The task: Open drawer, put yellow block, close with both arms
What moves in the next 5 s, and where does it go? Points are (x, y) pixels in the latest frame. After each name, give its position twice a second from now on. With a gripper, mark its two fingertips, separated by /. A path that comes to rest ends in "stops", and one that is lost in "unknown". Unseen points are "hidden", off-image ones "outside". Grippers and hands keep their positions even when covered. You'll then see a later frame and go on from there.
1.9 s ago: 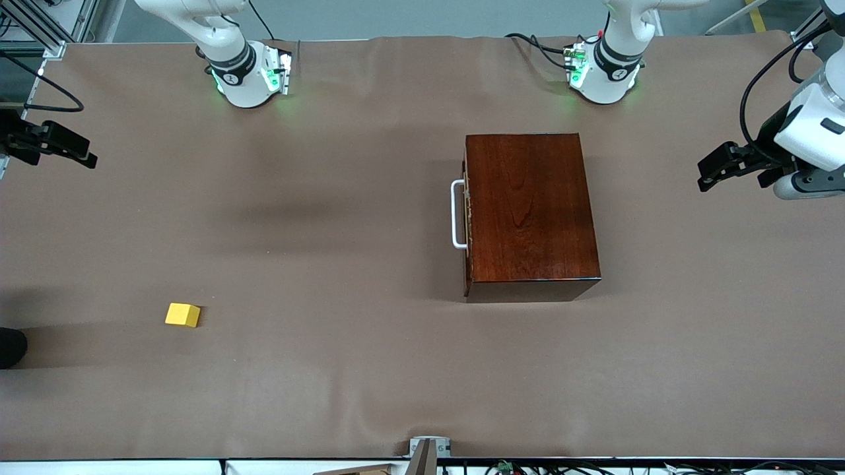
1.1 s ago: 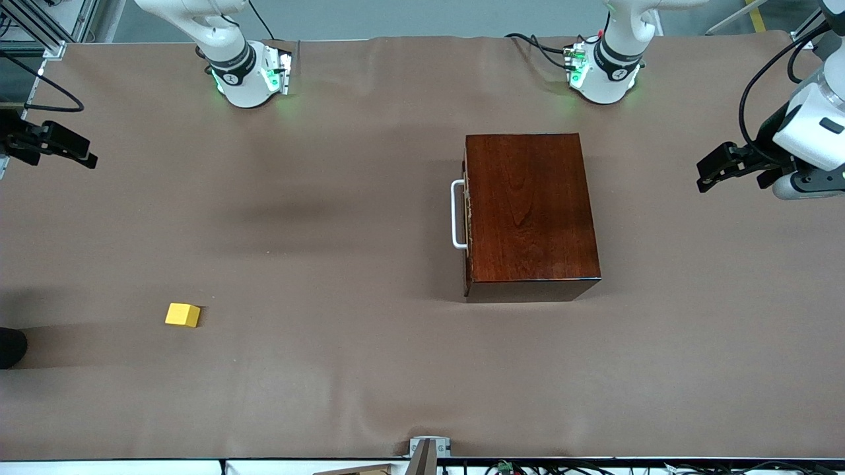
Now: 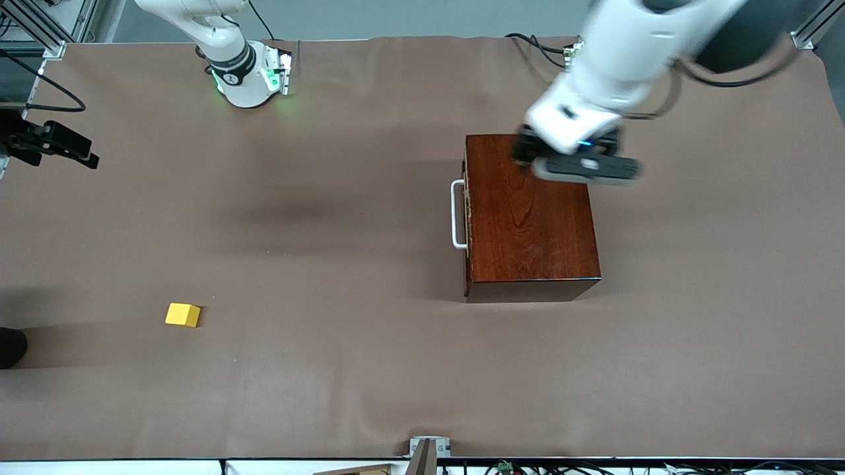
wooden drawer with white handle: (523, 216) (523, 216) (523, 216) (523, 216) (523, 216) (523, 216) (523, 216) (522, 216) (503, 216) (489, 216) (474, 216)
robot's left gripper: (524, 171)/(577, 175) (420, 152)/(466, 153) (399, 159)/(440, 158) (414, 184)/(451, 183) (425, 197)/(460, 196) (427, 203)/(462, 201) (422, 208)/(457, 206) (418, 211)/(453, 208) (398, 214)/(434, 210) (381, 211)/(417, 209) (372, 211)/(408, 211)

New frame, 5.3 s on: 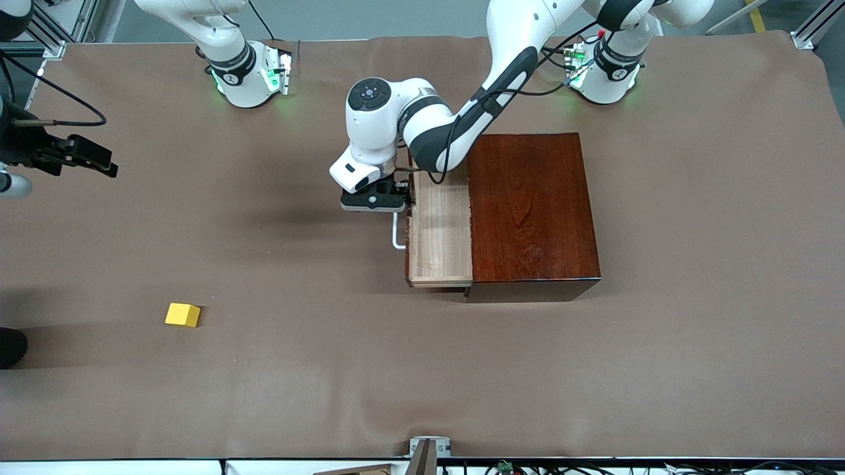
robot's left gripper: (359, 208)/(396, 210) (351, 208)/(388, 211) (342, 202)/(379, 205) (347, 209)/(387, 210) (454, 210)/(502, 197) (620, 194)/(675, 187) (675, 182)/(731, 178) (702, 193)/(757, 190) stops
robot's right gripper: (62, 171)/(114, 172) (85, 193)/(135, 194) (91, 229)/(139, 230) (96, 253)/(142, 255) (109, 280)/(151, 280) (133, 294)/(172, 295) (149, 311)/(185, 313) (165, 318)/(193, 320) (176, 316)/(195, 317) (203, 305)/(226, 303) (276, 277)/(299, 265)

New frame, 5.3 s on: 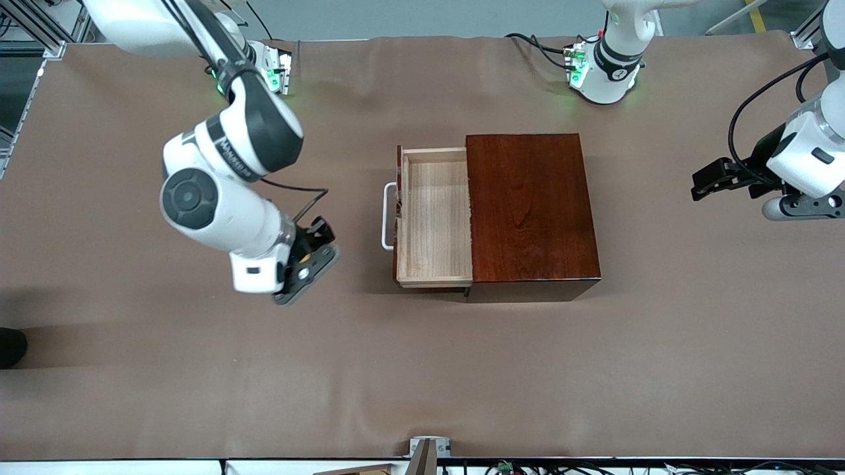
robot's left gripper: (696, 196)/(750, 194) (695, 198)/(748, 196) (694, 199)/(747, 197) (693, 200)/(746, 198) (692, 201)/(745, 199) (683, 205)/(736, 204) (622, 187)/(675, 194) (520, 153)/(565, 173) (415, 124)/(436, 164) (364, 158)/(367, 197) (373, 195)/(371, 231)
robot's right gripper: (311, 268)/(330, 250) (396, 241)/(402, 216) (442, 216)/(442, 193) (441, 227)/(441, 207) (440, 236)/(441, 201) (423, 231)/(426, 193) (309, 271)/(333, 230) (121, 285)/(168, 252) (51, 250)/(110, 228) (56, 197)/(112, 193) (62, 177)/(115, 179)

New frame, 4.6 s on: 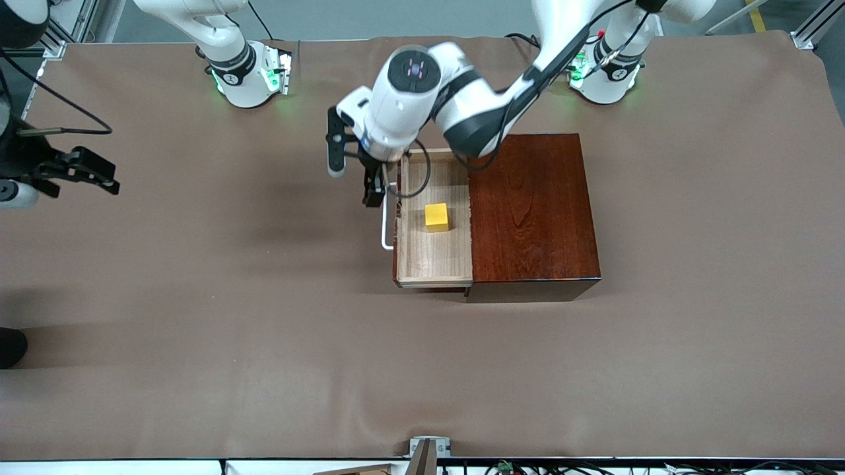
yellow block: (437, 218) (437, 218) (437, 218) (441, 217) (455, 216) (466, 216) hidden hidden hidden hidden hidden
wooden drawer with white handle: (453, 216) (453, 216) (453, 216) (457, 216) (473, 216) (500, 216) (523, 216) stops
robot's left gripper: (364, 163)/(366, 201) (373, 197)/(372, 232) (380, 200)/(379, 235) (390, 200)/(389, 235) (412, 202)/(410, 236) (438, 202)/(436, 237) (463, 203)/(463, 239) (447, 204)/(458, 237) (438, 175)/(468, 201) (576, 168)/(636, 178) (675, 174)/(733, 172)
robot's right gripper: (60, 192)/(115, 189) (59, 176)/(112, 178) (44, 174)/(97, 179) (51, 169)/(102, 172) (42, 153)/(95, 157) (41, 153)/(94, 157) (37, 152)/(91, 157) (32, 152)/(85, 157) stops

